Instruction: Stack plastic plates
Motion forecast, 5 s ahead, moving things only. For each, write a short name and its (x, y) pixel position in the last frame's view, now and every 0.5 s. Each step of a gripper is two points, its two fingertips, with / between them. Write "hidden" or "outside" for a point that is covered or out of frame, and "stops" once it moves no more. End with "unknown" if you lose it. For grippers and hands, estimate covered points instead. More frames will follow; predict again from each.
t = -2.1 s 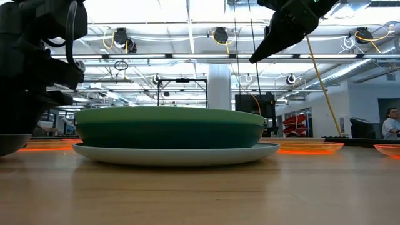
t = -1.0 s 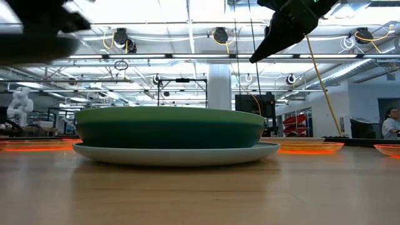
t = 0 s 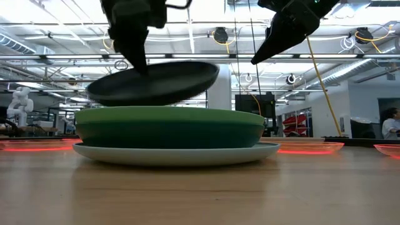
dark gray plate: (153, 84) (157, 102) (159, 111) stops
tan plate: (291, 142) (291, 142) (291, 142) (291, 142) (291, 142) (291, 142) (291, 142) (292, 142) (292, 142) (282, 131) (233, 101)
robot's left gripper: (146, 74)/(146, 74) (148, 79)/(148, 78) (154, 74)/(154, 73) (149, 50)/(147, 50) (132, 48)/(131, 50) (136, 27)/(136, 27) (134, 28)/(134, 29) stops
robot's right gripper: (255, 60)/(254, 61) (255, 60)/(254, 61) (256, 61)/(255, 62) (261, 74)/(267, 77) (260, 96)/(268, 98) (251, 109)/(259, 111) (270, 141)/(277, 139) (271, 141)/(278, 139) (274, 140)/(275, 140) (269, 131)/(269, 131) (230, 94)/(230, 94)

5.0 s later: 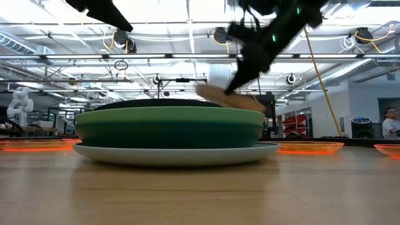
tan plate: (230, 99) (192, 93) (161, 100) (152, 108) stops
translucent orange plate: (303, 148) (303, 148) (303, 148) (303, 148) (303, 148) (303, 148) (303, 148) (303, 148) (298, 143) (279, 133) (242, 116)
robot's right gripper: (226, 90)/(226, 90) (197, 74)/(197, 74) (197, 78)/(195, 79) (208, 82)/(206, 83) (263, 81)/(261, 81) (302, 118)/(299, 118) (318, 140)/(313, 137) (316, 149)/(312, 144) (308, 143)/(308, 143) (286, 113)/(286, 113) (231, 40)/(231, 40)

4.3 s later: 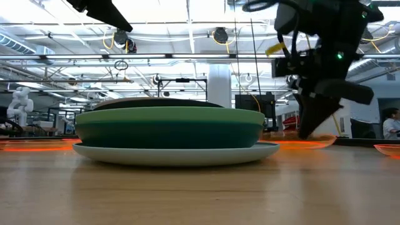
translucent orange plate: (294, 140) (257, 123) (220, 105) (182, 88) hidden hidden hidden hidden hidden hidden hidden
robot's left gripper: (132, 30)/(133, 30) (132, 30)/(132, 30) (132, 30)/(132, 30) (132, 30)/(132, 30) (132, 30)/(132, 30) (132, 30)/(132, 30) (127, 33)/(127, 33) stops
robot's right gripper: (301, 132)/(300, 132) (251, 69)/(251, 69) (210, 36)/(210, 37) (203, 71)/(203, 71) (203, 74)/(201, 74) (221, 70)/(218, 70) (238, 76)/(234, 75) (254, 75)/(254, 75) (322, 109)/(323, 111) (369, 120)/(368, 121) (392, 104)/(392, 105)

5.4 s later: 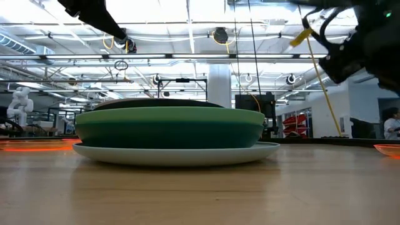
translucent orange plate: (399, 151) (399, 151) (399, 151) (388, 146) (278, 83) (194, 44) hidden hidden hidden hidden hidden
robot's left gripper: (125, 37)/(126, 37) (125, 38)/(125, 38) (125, 38)/(125, 38) (125, 38)/(125, 38) (125, 38)/(125, 38) (126, 37)/(126, 37) (125, 37)/(126, 37) (125, 38)/(126, 37) (124, 39)/(125, 38) (92, 70)/(94, 70) (85, 99)/(86, 100)
robot's right gripper: outside outside outside outside (295, 71)/(295, 71) (227, 39)/(227, 39) (222, 91)/(221, 91) (215, 91)/(209, 87) (224, 62)/(219, 61) (235, 38)/(234, 39) (249, 25)/(249, 27)

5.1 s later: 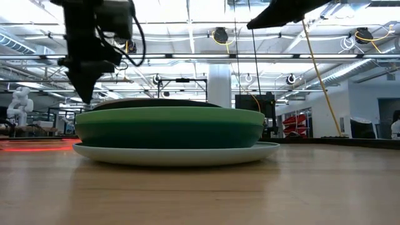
translucent pink plate: (96, 142) (96, 142) (96, 142) (96, 142) (96, 142) (96, 142) (96, 142) (100, 142) hidden hidden (148, 48)
robot's left gripper: (87, 103)/(89, 103) (105, 125)/(106, 126) (107, 133)/(109, 134) (107, 130)/(112, 133) (107, 135)/(111, 138) (110, 141)/(114, 144) (110, 141)/(112, 143) (112, 142)/(112, 142) (112, 129)/(112, 129) (132, 56)/(132, 56) (141, 9)/(141, 9)
robot's right gripper: (250, 25)/(249, 27) (252, 30)/(251, 31) (252, 30)/(251, 30) (252, 30)/(251, 31) (253, 31)/(252, 32) (254, 33)/(253, 33) (254, 33)/(253, 33) (254, 33)/(253, 33) (254, 33)/(253, 33) (253, 31)/(251, 31) (252, 29)/(250, 30)

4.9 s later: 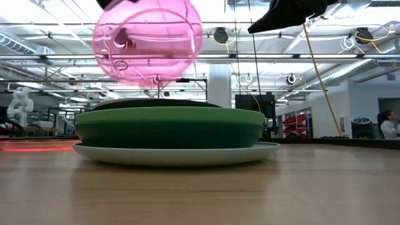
translucent pink plate: (148, 39) (149, 76) hidden hidden hidden hidden hidden hidden hidden hidden hidden
robot's left gripper: outside (146, 57)/(146, 57) (154, 66)/(154, 63) (103, 87)/(100, 88) (81, 90)/(79, 91) (49, 128)/(48, 128) (63, 126)/(62, 125) (65, 128)/(67, 128) (60, 130)/(67, 131) (56, 139)/(62, 142) (57, 145)/(62, 150)

